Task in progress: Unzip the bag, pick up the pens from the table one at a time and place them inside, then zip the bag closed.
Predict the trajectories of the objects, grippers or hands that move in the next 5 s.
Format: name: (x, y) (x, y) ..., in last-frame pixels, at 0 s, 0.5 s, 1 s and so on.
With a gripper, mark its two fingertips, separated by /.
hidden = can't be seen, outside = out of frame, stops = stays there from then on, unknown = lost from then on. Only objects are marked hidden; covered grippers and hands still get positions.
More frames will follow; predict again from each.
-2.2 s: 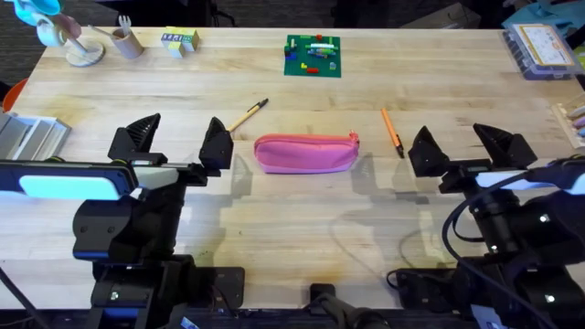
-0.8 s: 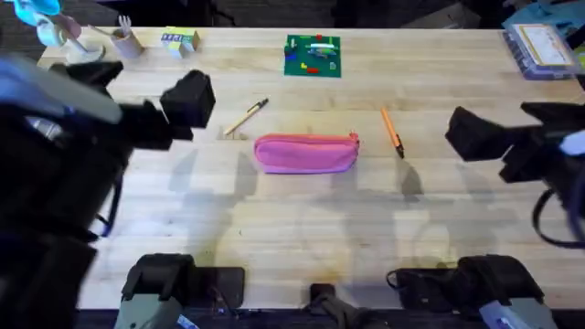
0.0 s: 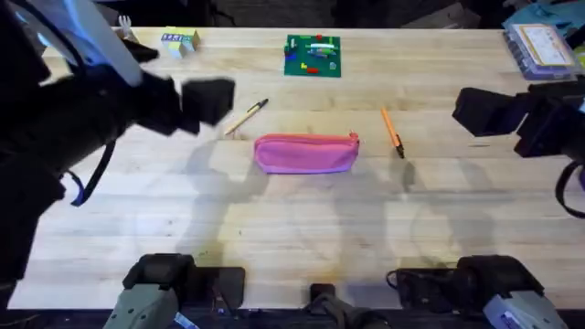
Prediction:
robot's left gripper: (162, 52)/(223, 77) (208, 89)/(237, 143) (211, 92)/(236, 148) (231, 98)/(250, 146) (251, 115)/(263, 155) (258, 121)/(268, 158) (263, 124)/(272, 159) (263, 126)/(273, 161) (270, 143)/(270, 144) stops
robot's right gripper: (467, 87)/(533, 83) (467, 88)/(532, 84) (467, 88)/(532, 84) (467, 88)/(532, 84) (467, 88)/(532, 84) (467, 88)/(532, 84) (467, 88)/(532, 84) (467, 88)/(532, 84) (467, 88)/(532, 84) (449, 90)/(506, 86) (406, 89)/(453, 87)

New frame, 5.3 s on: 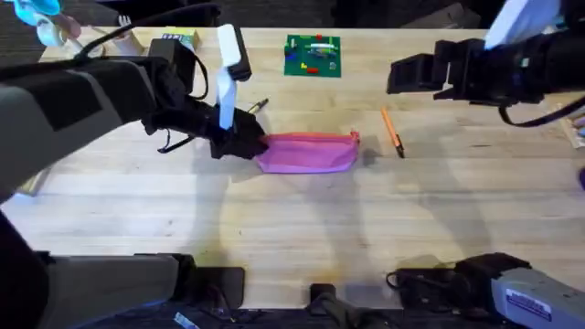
robot's right gripper: (391, 86)/(435, 92) (390, 84)/(434, 94) (391, 90)/(434, 99) (391, 90)/(434, 101) (376, 107)/(419, 120) (354, 114)/(393, 124) (337, 125)/(375, 133) (336, 128)/(370, 134) (350, 132)/(353, 132) (351, 130)/(351, 130) (353, 120)/(354, 120)

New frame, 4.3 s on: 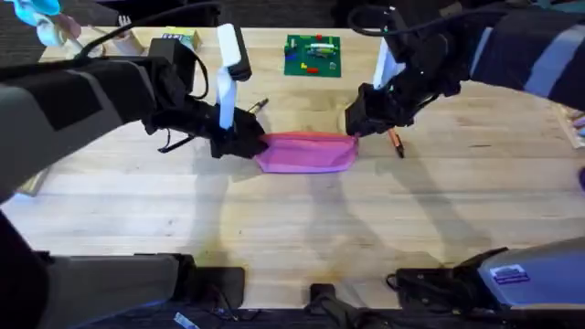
robot's left gripper: (270, 142)/(270, 142) (270, 142)/(270, 142) (270, 142)/(270, 142) (270, 142)/(270, 142) (270, 142)/(270, 142) (270, 142)/(270, 143) (270, 143)/(270, 143) (270, 142)/(270, 142) (267, 125)/(275, 160) (253, 119)/(265, 158) (237, 116)/(255, 161)
robot's right gripper: (351, 131)/(351, 131) (353, 125)/(353, 125) (350, 121)/(350, 121) (321, 120)/(321, 120) (277, 120)/(277, 120) (255, 127)/(255, 127) (252, 125)/(290, 119) (295, 129)/(336, 112) (301, 128)/(342, 107) (309, 126)/(347, 92) (326, 113)/(331, 100)

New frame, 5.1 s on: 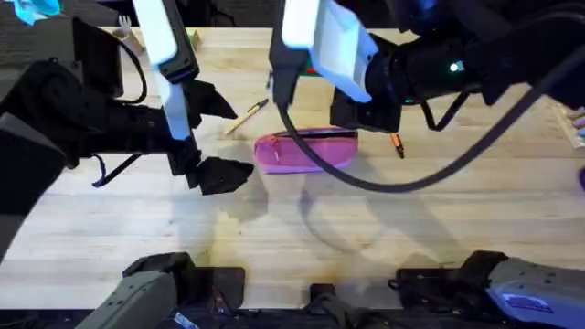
robot's right gripper: (329, 106)/(329, 106) (320, 128)/(320, 128) (305, 135)/(305, 135) (304, 142)/(304, 142) (304, 157)/(303, 134) (305, 167)/(304, 127) (306, 166)/(306, 125) (310, 141)/(324, 91) (382, 84)/(426, 58) (416, 76)/(465, 67) (416, 75)/(465, 67)

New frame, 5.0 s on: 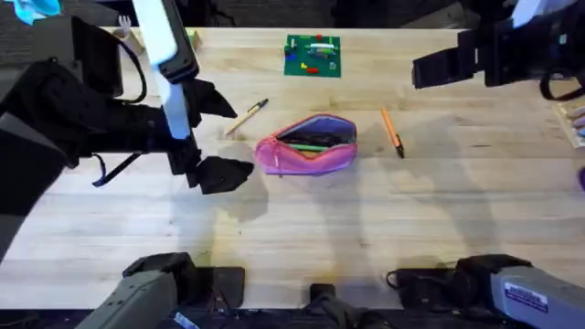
orange pen: (393, 133) (393, 133) (393, 133) (393, 133) (393, 133) (393, 133) (391, 133) (390, 130) (401, 98) (380, 98) (349, 107)
robot's right gripper: (416, 75)/(465, 67) (413, 82)/(461, 74) (395, 106)/(436, 101) (383, 117)/(421, 115) (379, 117)/(416, 115) (367, 125)/(402, 120) (386, 121)/(390, 121) (388, 120)/(388, 120) (401, 79)/(401, 79) (377, 60)/(377, 60) (333, 101)/(333, 101)

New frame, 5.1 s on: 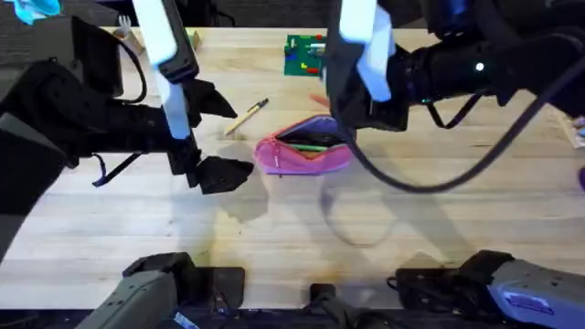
orange pen: (343, 109) (334, 121) (325, 134) (316, 139) (313, 142) (315, 147) (320, 151) stops
robot's left gripper: (237, 115)/(254, 160) (237, 116)/(254, 160) (237, 116)/(254, 161) (237, 116)/(254, 161) (237, 116)/(254, 161) (237, 116)/(254, 161) (237, 116)/(254, 161) (237, 116)/(254, 161) (206, 99)/(239, 131) (196, 98)/(232, 128) (207, 76)/(241, 101)
robot's right gripper: (329, 107)/(329, 107) (312, 129)/(312, 129) (311, 139)/(311, 139) (304, 140)/(304, 140) (302, 144)/(302, 144) (306, 165)/(296, 126) (306, 166)/(296, 125) (304, 149)/(301, 100) (305, 124)/(326, 69) (324, 133)/(353, 78) (327, 136)/(357, 81)

